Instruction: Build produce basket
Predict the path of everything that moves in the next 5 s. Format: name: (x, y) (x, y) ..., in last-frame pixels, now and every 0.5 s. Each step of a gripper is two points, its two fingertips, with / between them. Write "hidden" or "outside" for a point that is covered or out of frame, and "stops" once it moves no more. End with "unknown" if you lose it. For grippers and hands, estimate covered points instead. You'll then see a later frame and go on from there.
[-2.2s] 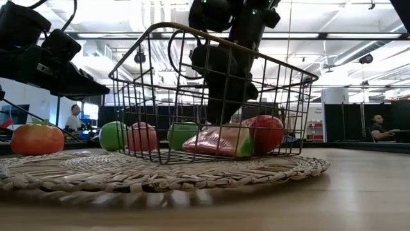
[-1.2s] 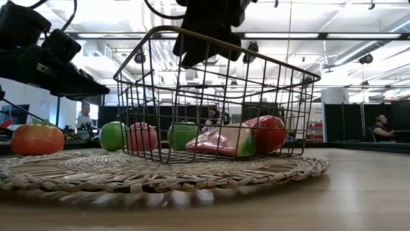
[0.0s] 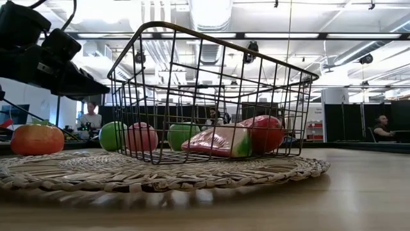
green apple: (114, 136) (114, 136) (114, 136) (114, 136) (112, 137) (113, 137) (113, 134) (120, 115) (140, 79) (153, 47) (165, 16)
robot's left gripper: (106, 93)/(106, 93) (125, 18)/(125, 17) (122, 78)/(123, 78) (105, 107)/(113, 110) (108, 121)/(119, 123) (109, 130)/(120, 132) (107, 128)/(117, 129) (106, 110)/(116, 107) (139, 68)/(141, 51) (154, 31)/(143, 5) (163, 18)/outside
robot's right gripper: outside (345, 29)/(344, 30) (313, 102)/(313, 100) (321, 117)/(322, 115) (313, 113)/(313, 112) (316, 105)/(316, 104) (320, 101)/(320, 101) (330, 69)/(329, 69) (300, 33)/(299, 33) (240, 26)/(246, 25) outside

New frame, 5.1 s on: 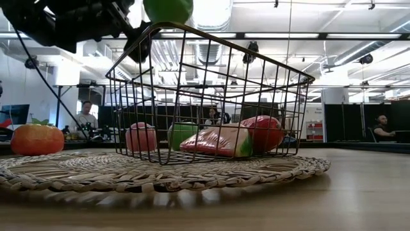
green apple: (168, 7) (172, 8) (175, 8) (175, 10) (175, 11) (175, 12) (175, 12) (175, 12) (186, 64) (186, 116) (179, 127)
robot's left gripper: (166, 17)/outside (172, 24)/outside (172, 18)/outside (171, 19)/outside (171, 22)/outside (171, 23)/outside (172, 23)/outside (172, 23)/outside (170, 27)/outside (174, 50)/(164, 22) (169, 68)/(169, 51)
robot's right gripper: outside outside (189, 3)/(189, 3) outside outside outside (188, 3)/(190, 4) (188, 6)/(189, 6) (198, 2)/(198, 2) (212, 14)/(212, 14) (205, 25)/(205, 25)

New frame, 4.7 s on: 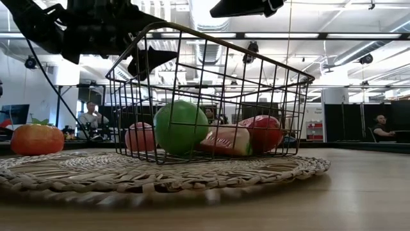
green apple: (181, 127) (177, 127) (174, 127) (163, 128) (160, 129) (163, 129) stops
round woven placemat: (155, 169) (154, 169) (153, 168) (157, 168) (162, 169) stops
robot's left gripper: (174, 51)/(164, 24) (154, 74)/(158, 64) (129, 82)/(136, 74) (126, 101)/(133, 97) (129, 104)/(136, 100) (131, 102)/(138, 98) (121, 94)/(127, 88) (83, 91)/(92, 86) (66, 108)/(77, 103) (43, 120)/(55, 115) (46, 124)/(61, 116)
robot's right gripper: (212, 14)/(212, 14) (209, 50)/(209, 50) (208, 102)/(208, 102) (151, 100)/(151, 100) (166, 68)/(166, 68) (176, 100)/(176, 100) (191, 84)/(191, 84) (236, 47)/(236, 47) (242, 62)/(242, 62) (244, 62)/(244, 62) (243, 57)/(243, 57)

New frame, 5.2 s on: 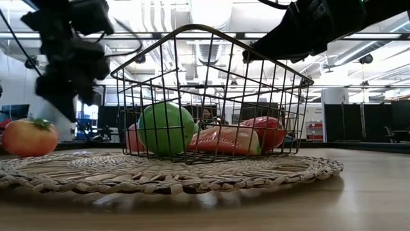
orange fruit with green leaves: (29, 137) (24, 138) (22, 139) (20, 139) (25, 139) (45, 127) (128, 57) (189, 67) (206, 105) (210, 119) (212, 133)
robot's left gripper: (76, 117)/(89, 102) (53, 107)/(61, 108) (40, 119)/(42, 127) (27, 123)/(29, 132) (29, 129)/(29, 139) (48, 124)/(48, 129) (112, 53)/(115, 44) (202, 68)/(197, 52) (204, 112)/(183, 104) (213, 115)/(191, 106) (211, 76)/(193, 62)
robot's right gripper: (243, 56)/(243, 56) (242, 55)/(242, 55) (242, 54)/(242, 54) (244, 58)/(244, 58) (247, 57)/(246, 57) (258, 38)/(258, 38) outside outside stops

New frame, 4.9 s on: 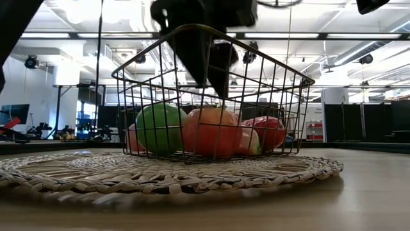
small red produce with green top: hidden hidden hidden hidden hidden hidden hidden (3, 148) (2, 149) (13, 140) (69, 87)
robot's left gripper: (217, 92)/(195, 79) (149, 12)/outside (10, 66)/outside outside outside outside outside (28, 76)/(28, 76) (22, 120)/(13, 121) (21, 139)/(13, 141) (28, 133)/(28, 134)
robot's right gripper: outside outside (320, 1)/(320, 1) stops

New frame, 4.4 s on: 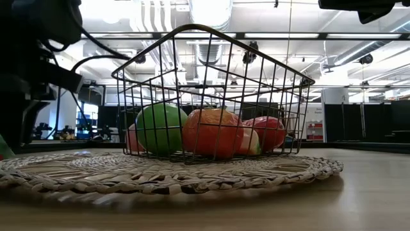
small red produce with green top: (2, 150) (58, 97) (114, 45) (159, 3) hidden hidden hidden hidden hidden hidden hidden
robot's left gripper: (23, 138)/(14, 141) (22, 139)/(22, 139) (87, 63)/(87, 63) (183, 3)/(183, 3) (218, 104)/(218, 104) (218, 109)/(219, 109) (179, 51)/(175, 46) outside outside outside outside
robot's right gripper: (320, 3)/(320, 3) (320, 3)/(320, 3) (320, 5)/(320, 5) (319, 5)/(319, 5) (320, 7)/(320, 7) (320, 7)/(320, 7) (319, 13)/(319, 13) (302, 30)/(302, 30) (293, 19)/(293, 19) stops

